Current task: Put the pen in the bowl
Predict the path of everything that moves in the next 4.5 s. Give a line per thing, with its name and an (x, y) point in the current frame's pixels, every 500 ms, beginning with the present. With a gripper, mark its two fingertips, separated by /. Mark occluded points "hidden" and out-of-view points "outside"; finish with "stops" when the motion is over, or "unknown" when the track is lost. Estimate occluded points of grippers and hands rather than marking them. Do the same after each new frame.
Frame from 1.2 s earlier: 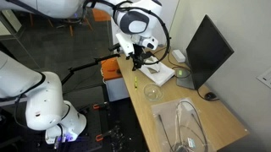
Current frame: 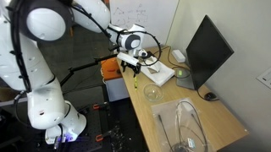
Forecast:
yellow highlighter pen: (136, 83) (136, 83) (136, 83) (136, 83) (136, 83) (136, 83) (139, 78) (148, 82) (150, 89) (151, 92)
black robot gripper: (124, 72)/(134, 77) (126, 75)/(135, 79) (128, 78)/(137, 81) (130, 81)/(138, 82) (132, 80)/(137, 81) (134, 80)/(137, 80) (137, 75)/(140, 75) (147, 78)/(149, 78) (149, 85)/(153, 86) (150, 90)/(154, 90)

